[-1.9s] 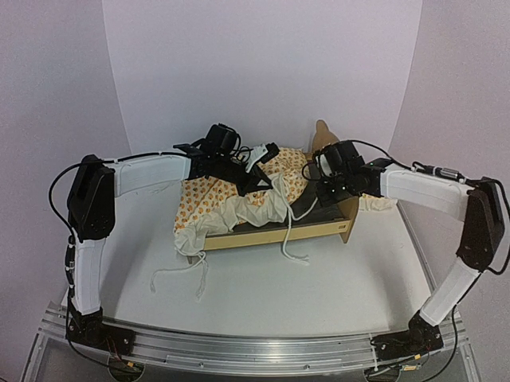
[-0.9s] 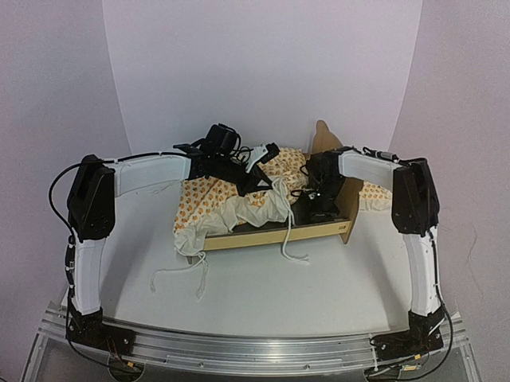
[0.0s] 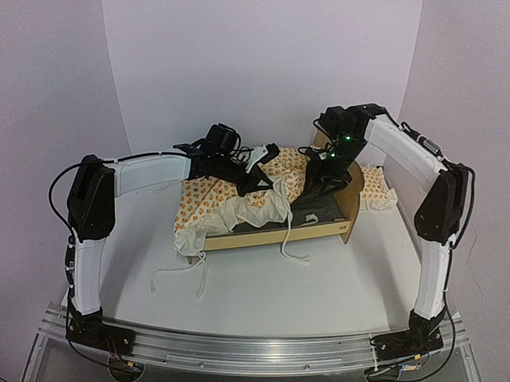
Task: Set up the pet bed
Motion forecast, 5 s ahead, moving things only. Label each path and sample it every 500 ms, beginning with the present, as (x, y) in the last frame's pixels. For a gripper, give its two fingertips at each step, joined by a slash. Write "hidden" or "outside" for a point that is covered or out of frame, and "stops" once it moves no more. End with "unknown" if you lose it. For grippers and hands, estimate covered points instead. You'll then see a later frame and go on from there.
wooden pet bed frame: (271, 197) (271, 197) (271, 197) (273, 198) (273, 199) (273, 199) (274, 197) (275, 195) (276, 190) (275, 188) (268, 185)
large orange-patterned cushion with white frill and ties: (236, 193) (236, 193) (236, 194) (237, 195) (238, 195) (241, 195) (242, 193) (243, 191) (243, 188) (243, 187) (237, 182)
robot's left gripper: (271, 186)/(272, 186) (271, 186)/(272, 186) (271, 187)/(271, 187) (273, 196)/(273, 197) (275, 200)/(275, 200) (284, 218)/(283, 234) (276, 234)/(276, 253) (271, 241)/(271, 243) (273, 229)/(274, 231) (275, 228)/(275, 229) (264, 222)/(265, 223)
robot's right gripper: (305, 195)/(320, 197) (306, 221)/(319, 220) (311, 228)/(312, 228) (300, 242)/(308, 241) (301, 208)/(314, 208) (317, 201)/(335, 202) (318, 253)/(328, 249) (301, 258)/(311, 248) (288, 259)/(305, 244) (274, 245)/(294, 235) (302, 238)/(302, 238)

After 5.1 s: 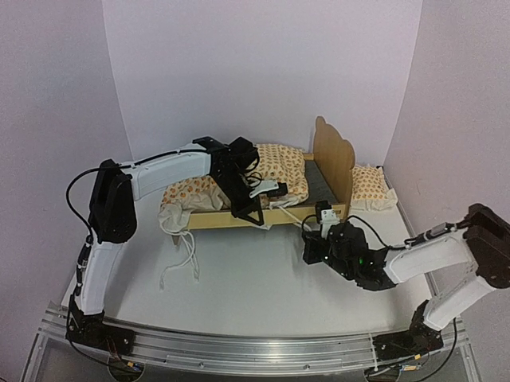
wooden pet bed frame: (265, 184) (249, 184) (240, 186) (239, 186) (239, 186) (239, 186) (246, 183) (250, 185) (252, 182) (255, 187) (256, 189)
large orange-patterned cushion with white frill and ties: (234, 181) (222, 181) (216, 180) (216, 180) (216, 180) (217, 180) (222, 180) (225, 181) (230, 180) (231, 184) (233, 186)
robot's left gripper: (261, 221)/(261, 222) (241, 223)/(241, 225) (228, 220)/(226, 229) (256, 184)/(254, 199) (259, 192)/(262, 210) (258, 205)/(258, 206) (276, 190)/(276, 190) (278, 196)/(278, 196) (291, 176)/(291, 177) (286, 198)/(286, 198) (281, 173)/(287, 186)
robot's right gripper: (303, 234)/(304, 234) (309, 266)/(309, 266) (309, 261)/(310, 261) (303, 263)/(303, 263) (298, 262)/(299, 262) (298, 262)/(298, 262) (313, 253)/(313, 253) (310, 260)/(310, 260) (311, 279)/(311, 279) (312, 290)/(321, 291) (284, 209)/(306, 212)

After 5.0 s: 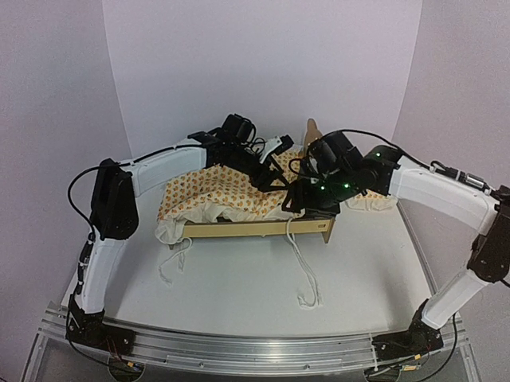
large orange-patterned cushion with white frill and ties: (233, 186) (233, 186) (235, 188) (238, 191) (241, 194) (241, 195) stops
robot's left gripper: (281, 173)/(287, 186) (189, 180)/(196, 199) (183, 215)/(183, 216) (182, 190)/(182, 190) (178, 196)/(181, 209) (208, 193)/(205, 211) (210, 194)/(208, 210) (210, 195)/(208, 211) (245, 216)/(239, 232) (282, 249)/(266, 271) (295, 261)/(291, 269)
robot's right gripper: (284, 209)/(306, 212) (285, 205)/(306, 211) (298, 202)/(299, 202) (309, 178)/(310, 179) (302, 193)/(321, 195) (309, 225)/(325, 227) (298, 267)/(312, 269) (297, 280)/(298, 280) (285, 298)/(286, 298) (280, 272)/(281, 272) (283, 266)/(284, 266)

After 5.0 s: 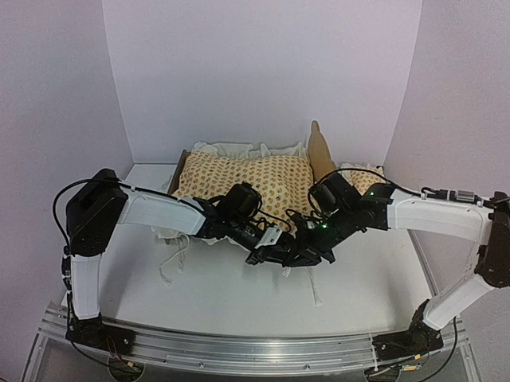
robot's left gripper: (294, 262)/(293, 265) (287, 268)/(287, 268) (284, 270)/(283, 270) (282, 258)/(282, 258) (272, 271)/(272, 271) (280, 271)/(280, 272) (300, 249)/(300, 250) (308, 262)/(305, 278) (293, 235)/(297, 245) (284, 249)/(295, 257) (284, 250)/(293, 254)
robot's right gripper: (284, 265)/(284, 265) (323, 266)/(343, 275) (307, 291)/(323, 292) (309, 246)/(309, 246) (321, 165)/(321, 165) (318, 247)/(318, 247) (292, 310)/(293, 310) (275, 310)/(275, 310) (299, 282)/(299, 283) (307, 270)/(307, 270) (304, 267)/(305, 267)

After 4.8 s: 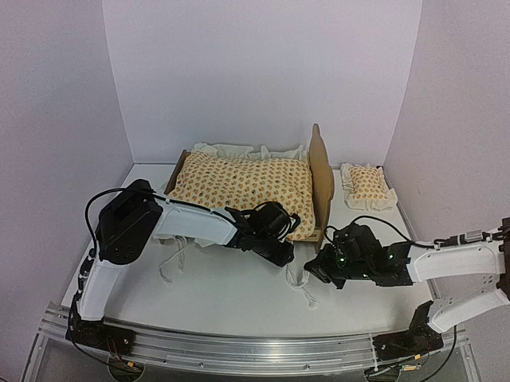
wooden pet bed frame: (250, 193) (250, 193) (245, 192) (238, 190) (230, 188) (220, 185) (214, 183) stops
large orange-patterned cushion with white frill and ties: (237, 198) (237, 198) (233, 197) (228, 195) (220, 192) (210, 189) (202, 188) stops
robot's left gripper: (281, 253)/(291, 258) (289, 248)/(290, 248) (282, 249)/(282, 249) (281, 256)/(281, 256) (268, 256)/(270, 257) (252, 249)/(255, 258) (226, 258)/(230, 266) (236, 257)/(240, 265) (239, 259)/(239, 259) (236, 253)/(237, 254) (234, 255)/(234, 255)
robot's right gripper: (305, 266)/(306, 267) (302, 269)/(303, 269) (299, 255)/(299, 255) (279, 246)/(279, 246) (266, 246)/(266, 246) (250, 244)/(250, 245) (242, 246)/(242, 246) (242, 252)/(242, 252) (241, 252)/(243, 254) (255, 249)/(277, 254) (257, 278)/(278, 266)

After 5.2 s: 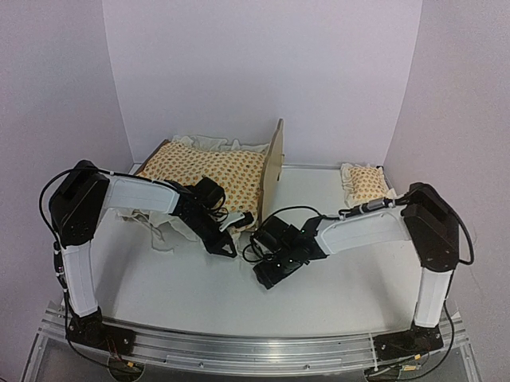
wooden pet bed frame: (211, 183) (211, 183) (211, 183) (212, 184) (213, 185) (214, 185) (214, 185) (214, 186) (218, 190) (240, 203) (260, 215)
large orange-patterned cushion with white frill and ties: (199, 188) (199, 188) (199, 188) (201, 188) (203, 189) (204, 189) (204, 189) (204, 190) (208, 195) (229, 211) (248, 225)
robot's left gripper: (234, 255)/(234, 255) (234, 253)/(234, 253) (233, 238)/(233, 238) (181, 192)/(181, 193) (175, 200)/(175, 200) (198, 245)/(194, 254) (173, 149)/(182, 163) (144, 150)/(159, 157) (147, 149)/(160, 157) (172, 162)/(187, 173) (187, 180)/(202, 191)
robot's right gripper: (259, 280)/(278, 267) (262, 266)/(279, 248) (278, 265)/(278, 265) (315, 238)/(315, 238) (328, 246)/(328, 246) (331, 250)/(343, 252) (272, 142)/(302, 149) (262, 179)/(281, 179) (291, 181)/(294, 181) (349, 210)/(351, 210) (341, 206)/(351, 206)

